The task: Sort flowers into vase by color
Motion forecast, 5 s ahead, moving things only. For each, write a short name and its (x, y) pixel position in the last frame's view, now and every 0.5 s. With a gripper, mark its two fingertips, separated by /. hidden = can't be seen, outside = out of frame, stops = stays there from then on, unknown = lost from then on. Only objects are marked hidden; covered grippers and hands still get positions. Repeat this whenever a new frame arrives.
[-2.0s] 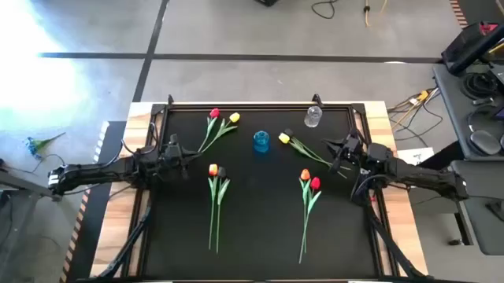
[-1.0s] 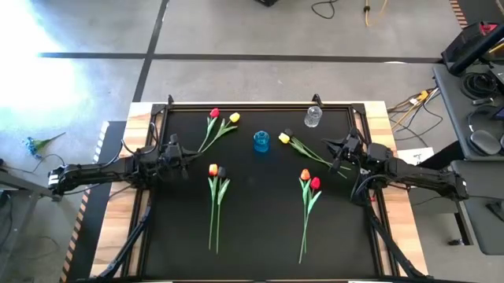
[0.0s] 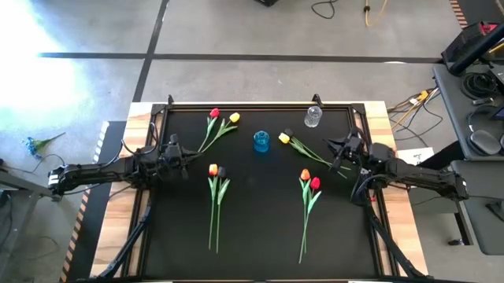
black tulip with bare stem: (312, 151) (312, 151) (312, 151) (312, 151) (312, 151) (312, 151) (314, 149) (313, 151) (315, 149) (314, 128) (301, 113)
right gripper: (323, 141)/(324, 139) (314, 143)/(316, 139) (305, 144)/(308, 140) (298, 143)/(303, 137) (297, 142)/(303, 137) (298, 142)/(303, 138) (302, 139)/(304, 138) (299, 141)/(303, 139) (303, 140)/(305, 138) (304, 115)/(306, 113) (295, 102)/(296, 99)

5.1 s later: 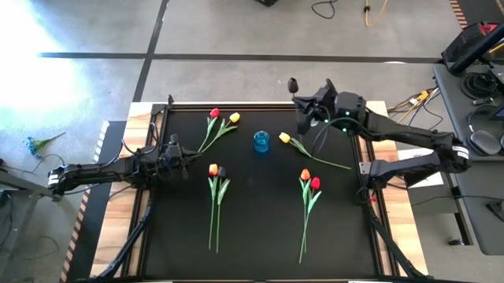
black tulip with bare stem: (298, 111) (269, 106) (265, 102) (261, 111) (259, 115) (261, 117) (264, 120) (270, 122) (277, 121) (273, 121) (271, 117)
blue glass vase: (261, 141) (261, 141) (261, 141) (261, 141) (261, 141) (268, 144) (272, 143) stops
right gripper: (293, 100)/(294, 97) (267, 98)/(268, 96) (265, 94)/(265, 92) (257, 103)/(258, 101) (255, 107)/(256, 105) (256, 108)/(256, 106) (260, 112)/(261, 110) (268, 115)/(269, 113) (276, 113)/(278, 111) (273, 114)/(275, 111) (273, 117)/(276, 110)

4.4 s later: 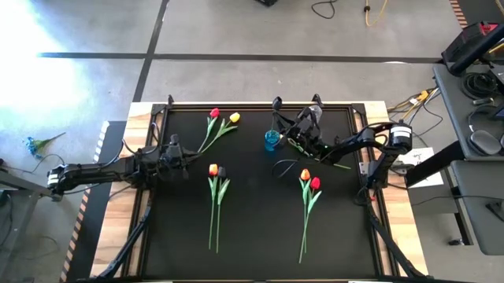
black tulip with bare stem: (274, 122) (271, 118) (268, 113) (267, 113) (266, 113) (266, 113) (261, 111) (257, 109) (255, 106) stops
blue glass vase: (272, 141) (272, 141) (272, 141) (272, 141) (272, 141) (272, 141) (268, 139) (265, 137) (263, 135) stops
left gripper: (201, 153)/(201, 156) (201, 153)/(201, 156) (201, 153)/(201, 156) (200, 148)/(201, 151) (200, 142)/(200, 144) (202, 138)/(202, 140) (202, 134)/(202, 137) (203, 131)/(204, 135) (206, 130)/(209, 133) (208, 128)/(214, 132) (209, 126)/(213, 129)
right gripper: (273, 114)/(275, 111) (273, 116)/(276, 110) (273, 119)/(277, 109) (278, 130)/(281, 122) (284, 143)/(286, 139) (283, 149)/(285, 145) (276, 145)/(277, 142) (271, 143)/(273, 139) (269, 142)/(271, 139) stops

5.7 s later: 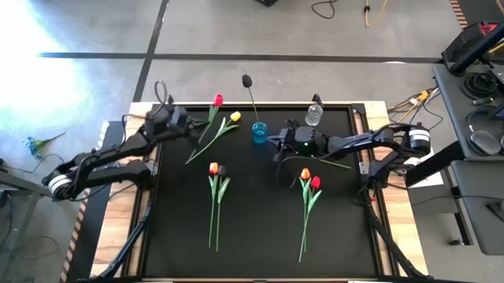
red tulip: (208, 124) (210, 131) (217, 136) (230, 138) (241, 138) (247, 138) (247, 139) (247, 139) (247, 138) (248, 138) (252, 130)
left gripper: (209, 122)/(209, 124) (210, 133)/(210, 135) (216, 141)/(216, 143) (230, 142)/(230, 144) (240, 141)/(240, 144) (247, 141)/(247, 144) (247, 141)/(247, 144) (247, 141)/(247, 144) (247, 141)/(247, 144) (247, 141)/(247, 144) (244, 136)/(244, 142)
right gripper: (266, 139)/(267, 137) (265, 146)/(265, 144) (264, 151)/(264, 149) (261, 153)/(261, 147) (256, 150)/(256, 142) (250, 147)/(252, 138) (247, 149)/(249, 139) (244, 151)/(248, 140) (243, 151)/(246, 142) (243, 149)/(244, 145) (248, 140)/(249, 137)

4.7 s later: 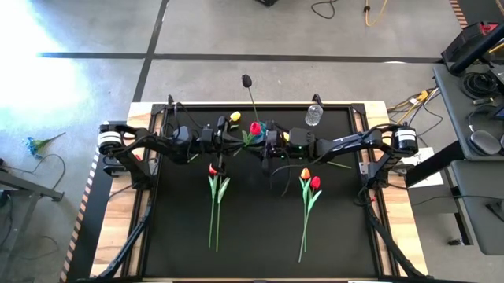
red tulip: (248, 138) (255, 125) (265, 108) (266, 106) (267, 104) (264, 101) (252, 106) (243, 113) (243, 115) (243, 118) (243, 119)
left gripper: (247, 141)/(247, 145) (242, 133)/(243, 140) (239, 130)/(239, 140) (239, 130)/(239, 140) (239, 130)/(239, 140) (239, 130)/(239, 140) (239, 130)/(239, 140) (238, 133)/(237, 142) (233, 146)/(231, 154) (229, 158)/(225, 166) (226, 172)/(219, 179)
right gripper: (243, 148)/(243, 145) (251, 134)/(252, 132) (262, 116)/(263, 113) (263, 115)/(264, 112) (264, 114)/(264, 111) (261, 111)/(262, 108) (251, 112)/(254, 108) (250, 116)/(256, 108) (260, 121)/(264, 115) (269, 126)/(272, 122) (277, 131)/(278, 129)

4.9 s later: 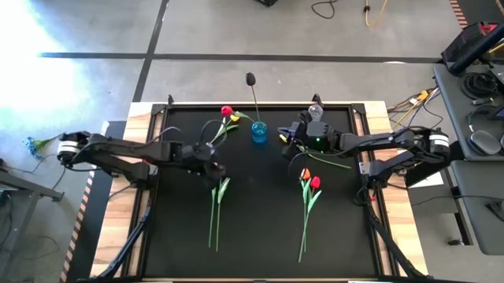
black tulip with leaves: (220, 202) (220, 202) (220, 202) (218, 199) (228, 186) (241, 164) (248, 146) (251, 139) (252, 137) (256, 128) (260, 108)
orange tulip: (213, 200) (213, 200) (212, 200) (203, 194) (195, 188) stops
left gripper: (225, 168)/(220, 176) (228, 187)/(218, 190) (226, 189)/(216, 190) (224, 190)/(219, 191) (234, 177)/(232, 179) (244, 159)/(244, 161) (249, 145)/(249, 148) (252, 140)/(252, 142) (252, 138)/(252, 142) (251, 135)/(250, 146) (251, 138)/(250, 149)
right gripper: (277, 130)/(278, 128) (276, 134)/(276, 131) (275, 134)/(276, 132) (275, 134)/(276, 132) (276, 137)/(277, 134) (273, 142)/(274, 139) (261, 146)/(262, 140) (253, 146)/(254, 140) (252, 143)/(253, 140) (256, 133)/(257, 130) (260, 112)/(261, 110)

